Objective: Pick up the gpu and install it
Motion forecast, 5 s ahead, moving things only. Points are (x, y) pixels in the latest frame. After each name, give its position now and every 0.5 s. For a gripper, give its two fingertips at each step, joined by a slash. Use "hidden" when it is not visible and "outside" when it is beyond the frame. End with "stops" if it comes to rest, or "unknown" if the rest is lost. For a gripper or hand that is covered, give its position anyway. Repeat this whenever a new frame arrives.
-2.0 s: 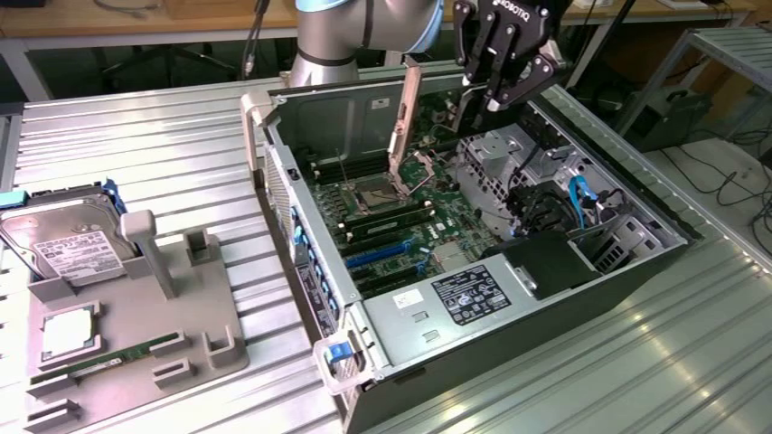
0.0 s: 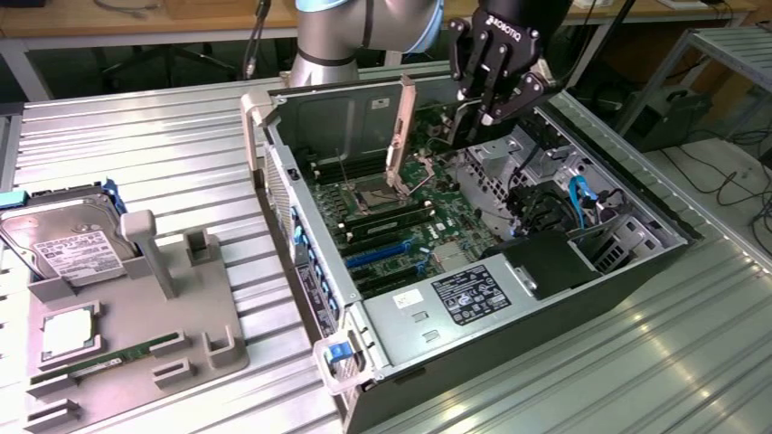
graphics card with metal bracket: (439, 128) (437, 135) (435, 142) (434, 145) (433, 147) (433, 148) (432, 149) (431, 151) (431, 154) stops
gripper: (465, 126)/(475, 136) (461, 135)/(471, 145) (457, 143)/(467, 153) (457, 144)/(466, 154) (456, 145)/(466, 155) (455, 147)/(465, 156) (455, 147)/(464, 157) (454, 149)/(464, 158) (454, 150)/(463, 160) stops

